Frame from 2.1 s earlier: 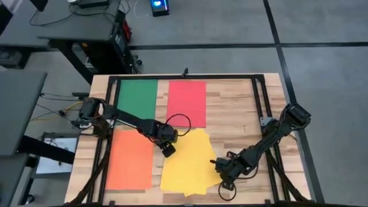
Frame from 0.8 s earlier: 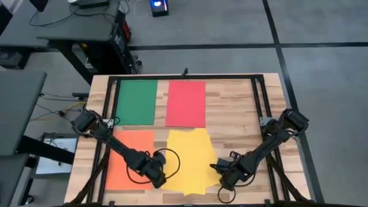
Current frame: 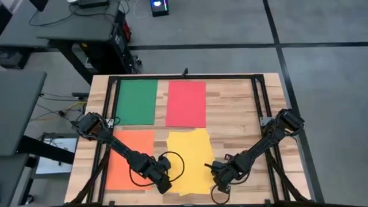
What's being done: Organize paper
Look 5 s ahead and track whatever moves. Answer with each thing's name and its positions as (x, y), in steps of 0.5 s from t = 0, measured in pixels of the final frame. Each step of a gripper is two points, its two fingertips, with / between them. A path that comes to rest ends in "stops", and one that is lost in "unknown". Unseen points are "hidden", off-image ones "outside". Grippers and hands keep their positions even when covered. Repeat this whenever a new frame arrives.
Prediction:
left gripper: (166, 174)/(168, 163) (169, 176)/(171, 166) (169, 170)/(171, 160) (169, 163)/(171, 154) (168, 156)/(170, 148) (170, 153)/(171, 146) (171, 150)/(172, 143) (170, 151)/(171, 143) (169, 153)/(170, 145) (165, 172)/(167, 164) (169, 179)/(171, 171)
right gripper: (212, 163)/(216, 175) (206, 168)/(210, 179) (208, 167)/(213, 179) (210, 166)/(215, 178) (211, 166)/(215, 179) (208, 169)/(213, 181) (205, 170)/(210, 183) stops

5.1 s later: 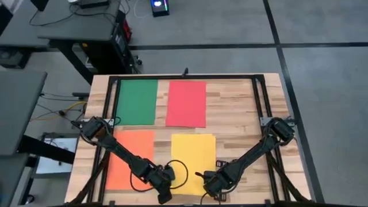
left gripper: (170, 180)/(172, 171) (167, 176)/(169, 167) (164, 172)/(167, 163) (175, 156)/(177, 148) (185, 139)/(186, 133) (194, 133)/(194, 128) (196, 135)/(197, 132) (196, 136)/(197, 132) (196, 136)/(196, 133) (195, 137)/(196, 133) (198, 138)/(198, 135)
right gripper: (205, 172)/(209, 185) (208, 172)/(212, 185) (210, 171)/(215, 184) (209, 179)/(212, 191) (207, 187)/(210, 198) (205, 191)/(208, 202) (205, 193)/(207, 204) (205, 191)/(208, 203) (206, 190)/(209, 202) (206, 190)/(209, 202) (205, 194)/(208, 205)

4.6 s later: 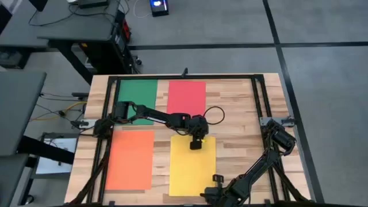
left gripper: (195, 137)/(195, 133) (198, 139)/(199, 135) (184, 149)/(186, 134) (170, 168)/(172, 148) (161, 156)/(162, 141) (164, 155)/(165, 140) (167, 155)/(167, 140) (168, 155)/(168, 140) (167, 155)/(168, 141) (168, 166)/(170, 151) (169, 179)/(172, 164)
right gripper: (206, 190)/(209, 202) (205, 195)/(208, 205) (221, 183)/(223, 197) (219, 170)/(221, 184) (223, 145)/(225, 158) (215, 142)/(218, 155) (210, 140)/(213, 153) (208, 140)/(211, 153) (211, 142)/(214, 155) (213, 151)/(216, 164) (215, 161)/(218, 174)

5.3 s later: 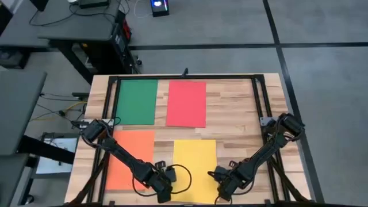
stack of yellow paper: (194, 171) (195, 171) (195, 171) (195, 171) (195, 171) (195, 171) (194, 170) (190, 168) (186, 166) stops
left gripper: (170, 186)/(173, 171) (171, 186)/(174, 171) (171, 186)/(174, 171) (171, 186)/(174, 171) (171, 186)/(174, 171) (164, 182)/(167, 167) (161, 180)/(164, 164) (161, 180)/(164, 164) (161, 180)/(163, 164) (165, 171)/(167, 154) (177, 148)/(178, 135)
right gripper: (216, 168)/(219, 181) (213, 170)/(217, 183) (211, 172)/(215, 185) (210, 172)/(214, 185) (209, 172)/(213, 185) (208, 171)/(213, 184) (206, 169)/(211, 182) (202, 166)/(206, 179) (199, 163)/(204, 177) (203, 170)/(207, 183) (204, 187)/(207, 196)

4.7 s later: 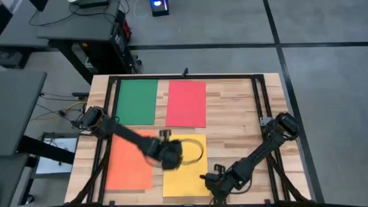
left gripper: (168, 164)/(170, 147) (182, 137)/(183, 128) (184, 137)/(185, 131) (186, 136)/(187, 131) stops
right gripper: (206, 175)/(209, 187) (204, 195)/(205, 202) (201, 197)/(203, 203) (201, 199)/(202, 204) (200, 198)/(201, 204) (199, 196)/(201, 202) (198, 195)/(200, 201) (198, 195)/(200, 200) (198, 194)/(199, 200) (197, 194)/(199, 200) (202, 201)/(203, 205)

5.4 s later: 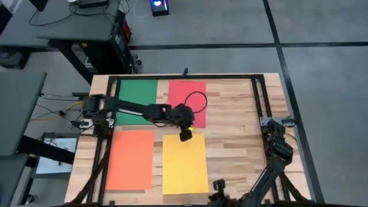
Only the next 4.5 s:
left gripper: (184, 129)/(185, 125) (174, 133)/(174, 131) (152, 128)/(152, 126) (151, 113)/(151, 111) (151, 112)/(151, 111) (151, 115)/(151, 114) (149, 121)/(149, 120) stops
right gripper: (208, 202)/(209, 206) (219, 161)/(219, 163) (231, 133)/(231, 135) (236, 114)/(236, 115) (233, 110)/(233, 112) stops

